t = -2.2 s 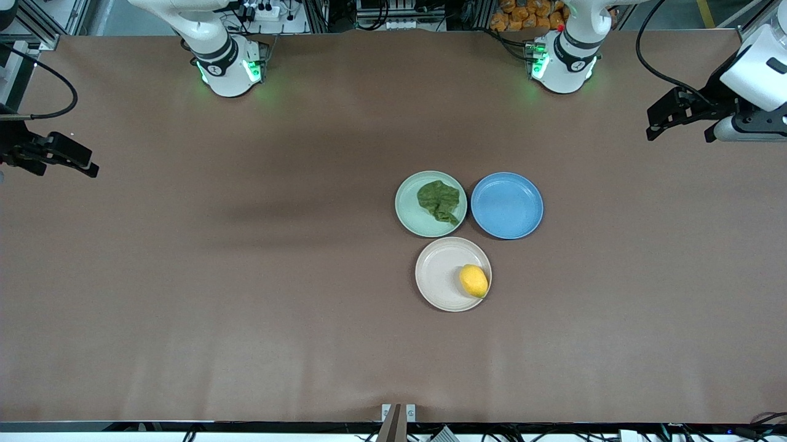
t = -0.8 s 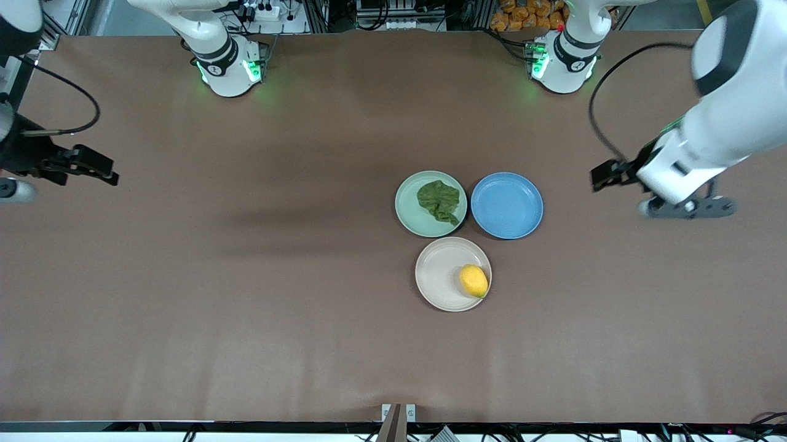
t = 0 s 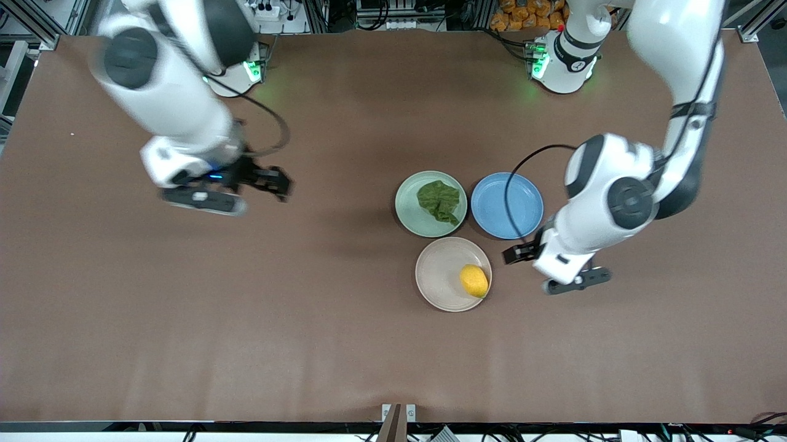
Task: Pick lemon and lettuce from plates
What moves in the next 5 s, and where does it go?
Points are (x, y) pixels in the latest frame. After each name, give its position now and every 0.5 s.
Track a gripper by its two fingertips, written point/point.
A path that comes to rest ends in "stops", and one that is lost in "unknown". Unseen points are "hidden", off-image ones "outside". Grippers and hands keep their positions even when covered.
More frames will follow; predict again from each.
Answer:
yellow lemon: (473, 281) (473, 281) (473, 281) (473, 281) (480, 281) (488, 280) (496, 280) (524, 264) (543, 246) (559, 227) (591, 228)
green lettuce leaf: (439, 201) (439, 201) (439, 201) (439, 201) (434, 206) (428, 211) (422, 216) (331, 212) (248, 222) (169, 237) (158, 253)
robot's left gripper: (510, 260)/(546, 252) (478, 278)/(511, 268) (464, 277)/(497, 270) (457, 283)/(489, 277) (460, 286)/(488, 282) (466, 285)/(489, 281) (487, 283)/(511, 276) (521, 272)/(543, 261) (533, 241)/(555, 230) (547, 228)/(569, 219) (580, 232)/(603, 224)
robot's right gripper: (240, 190)/(282, 198) (380, 196)/(413, 208) (413, 201)/(444, 211) (424, 206)/(453, 215) (430, 215)/(444, 218) (437, 223)/(438, 224) (412, 226)/(413, 226) (333, 228)/(334, 228) (213, 234)/(214, 235) (149, 250)/(149, 250) (150, 267)/(150, 268)

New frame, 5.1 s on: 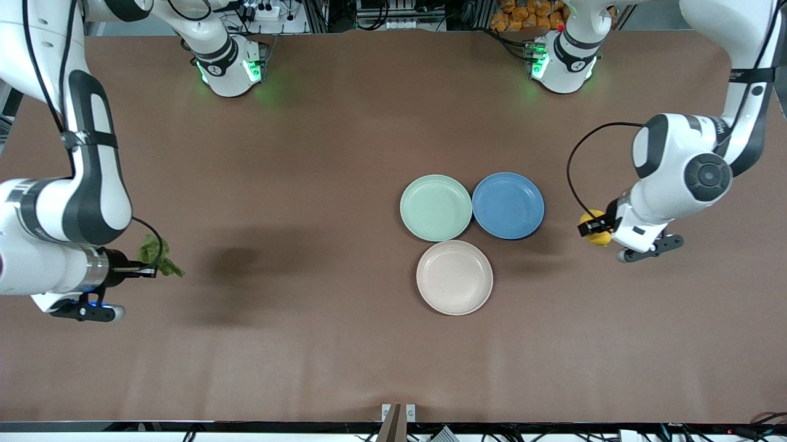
yellow lemon: (595, 228) (625, 243) (632, 256) stops
green lettuce leaf: (159, 255) (178, 268) (186, 273) (184, 271) stops
robot's left gripper: (584, 233)/(607, 226) (613, 247)/(636, 241) (632, 260)/(656, 255) (605, 271)/(639, 267) (562, 277)/(596, 272) (559, 253)/(593, 247) (567, 221)/(601, 213) (596, 220)/(636, 211) (642, 204)/(686, 196) (657, 182)/(707, 181) (651, 170)/(702, 170)
robot's right gripper: (152, 269)/(152, 269) (173, 286)/(174, 286) (176, 284)/(177, 285) (165, 285)/(177, 287) (96, 269)/(134, 275) (19, 223)/(66, 230) (23, 187)/(70, 194) (37, 180)/(85, 185) (35, 179)/(83, 185) (31, 173)/(83, 178) (34, 173)/(86, 178)

